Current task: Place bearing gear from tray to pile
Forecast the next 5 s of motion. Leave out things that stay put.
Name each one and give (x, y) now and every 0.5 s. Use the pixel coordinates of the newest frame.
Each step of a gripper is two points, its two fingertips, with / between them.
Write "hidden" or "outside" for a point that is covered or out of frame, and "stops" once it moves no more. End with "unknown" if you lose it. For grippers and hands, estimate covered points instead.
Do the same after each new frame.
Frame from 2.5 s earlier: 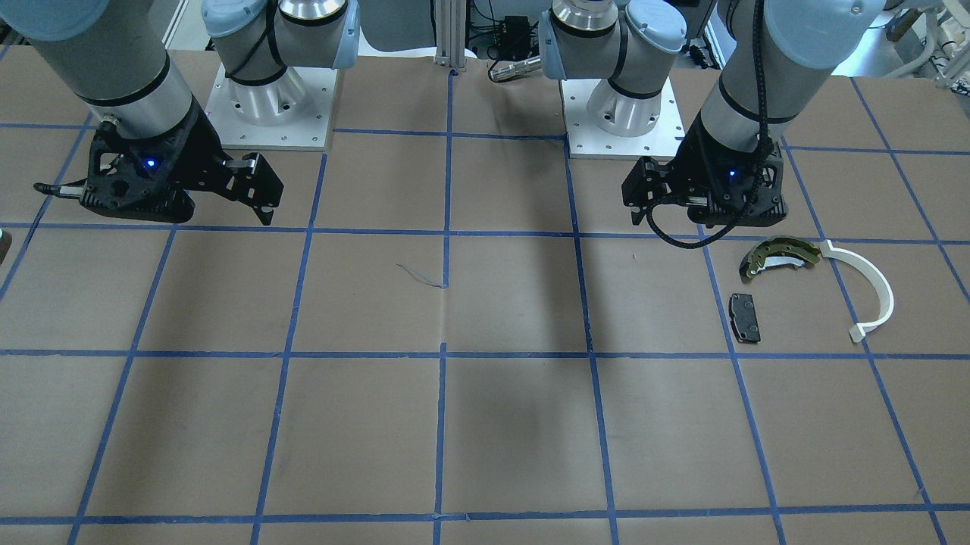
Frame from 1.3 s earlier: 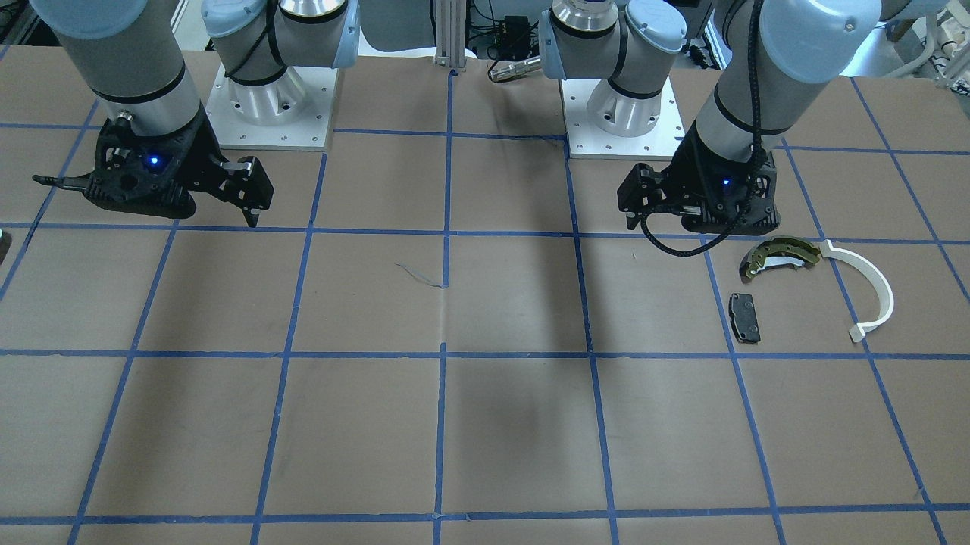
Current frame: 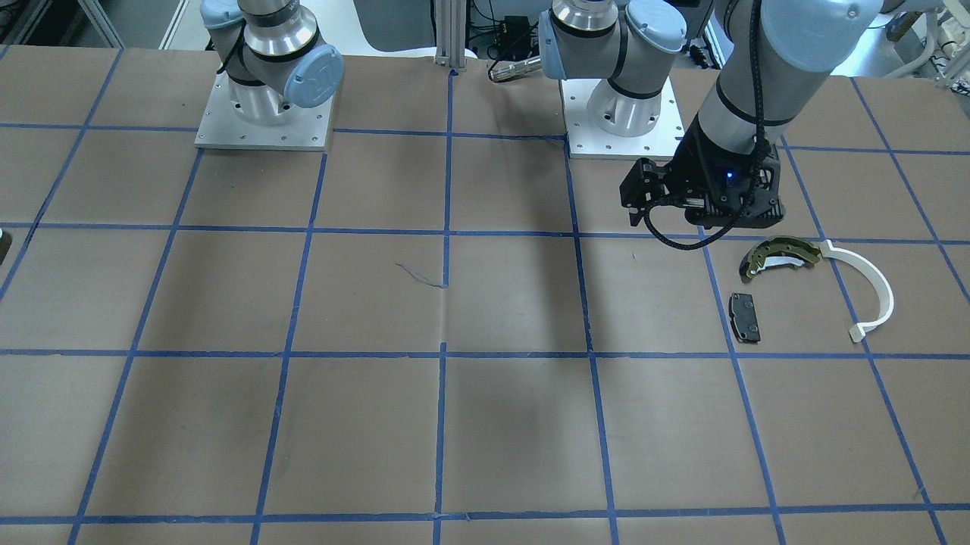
robot's left gripper: (700, 226)/(634, 223) (702, 222)/(635, 219) (679, 207)/(615, 203) (692, 188)/(625, 184) (709, 190)/(641, 188) (708, 199)/(641, 197) (707, 199)/(639, 197) (713, 197)/(645, 195) (712, 198)/(644, 197) (711, 202)/(644, 201) (714, 207)/(648, 206)
robot's right gripper: outside outside outside outside outside outside outside outside outside (24, 284)/(5, 290) (235, 297)/(218, 300)

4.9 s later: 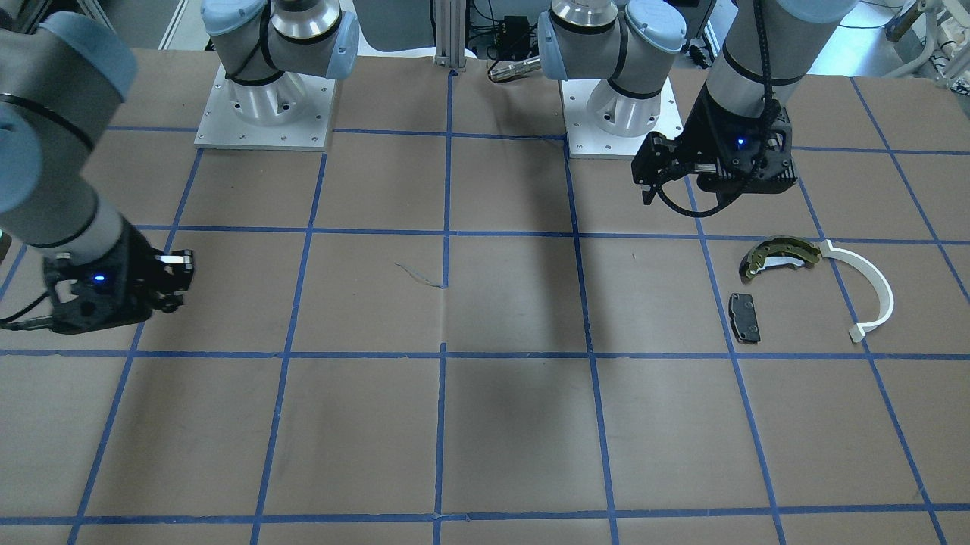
robot's left gripper: (714, 203)/(647, 202) (715, 219)/(648, 218) (708, 229)/(642, 228) (693, 250)/(630, 248) (637, 274)/(575, 268) (559, 299)/(500, 289) (528, 319)/(474, 308) (510, 328)/(461, 317) (498, 333)/(455, 322) (490, 330)/(463, 323) (484, 329)/(468, 325)
robot's right gripper: (179, 298)/(161, 301) (368, 295)/(352, 296) (459, 304)/(444, 304) (473, 309)/(436, 309) (347, 308)/(284, 317) (121, 283)/(50, 300) outside outside outside outside outside

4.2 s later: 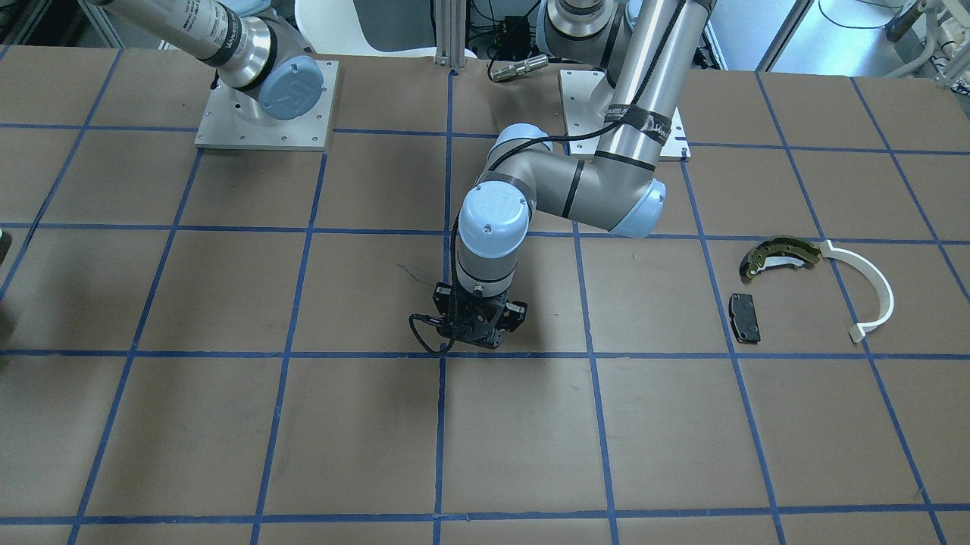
robot's left gripper: (494, 332)/(458, 323) (490, 330)/(463, 323) (483, 329)/(470, 326) (537, 336)/(523, 332) (678, 343)/(663, 340) (776, 328)/(761, 326) (809, 312)/(796, 311) (793, 310)/(781, 309) (782, 309)/(767, 307) (825, 311)/(776, 306) (799, 333)/(742, 327)
robot's right gripper: outside outside outside outside (101, 274)/(85, 274) (292, 267)/(278, 266) (423, 269)/(410, 268) (481, 283)/(468, 282) (497, 291)/(456, 290) (415, 284)/(357, 291) (289, 247)/(217, 256)

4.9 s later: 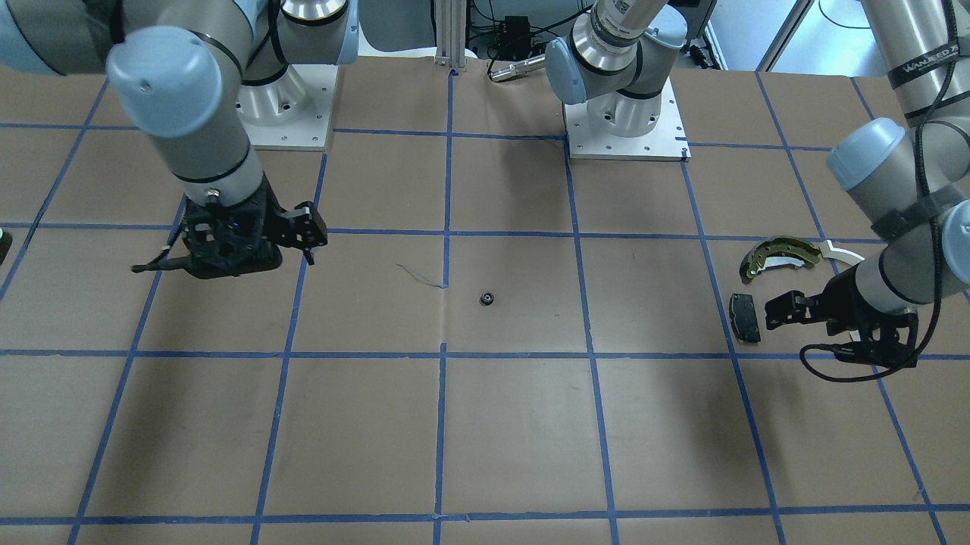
robot's left gripper: (821, 329)/(766, 323) (701, 334)/(642, 324) (591, 316)/(533, 303) (542, 306)/(489, 295) (523, 300)/(474, 289) (512, 295)/(468, 284) (503, 297)/(475, 290) (497, 298)/(480, 293) (508, 303)/(496, 299) (615, 323)/(601, 321) (757, 322)/(743, 320)
robot's right gripper: (310, 260)/(243, 270) (272, 216)/(195, 213) (276, 208)/(200, 199) (279, 197)/(203, 189) (278, 188)/(201, 183) stops

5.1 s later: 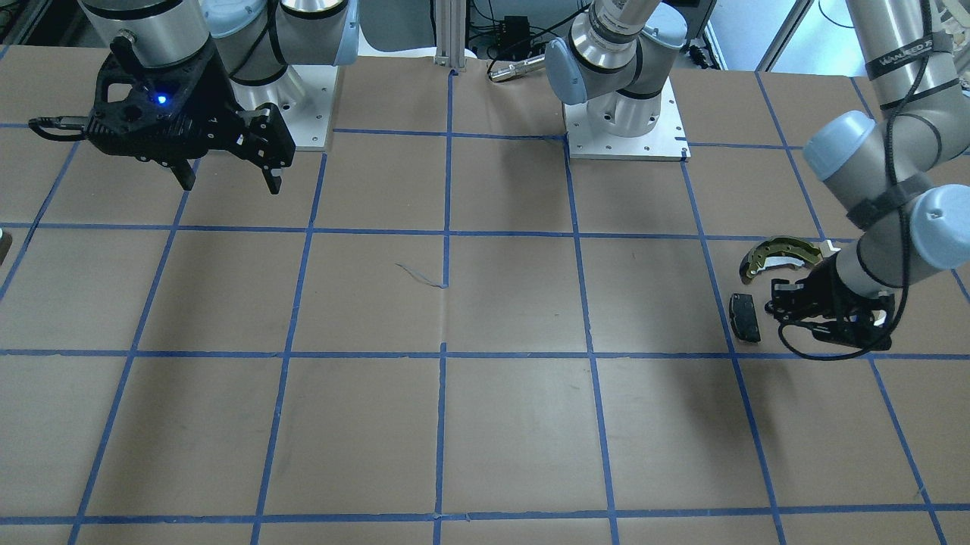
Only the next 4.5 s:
robot's left gripper: (784, 317)/(771, 314) (817, 301)/(804, 298) (804, 303)/(792, 301) (799, 303)/(787, 301) (799, 305)/(782, 301) (826, 309)/(782, 299) (853, 308)/(798, 303) (785, 278)/(721, 273) (687, 249)/(618, 236) (670, 225)/(603, 210)

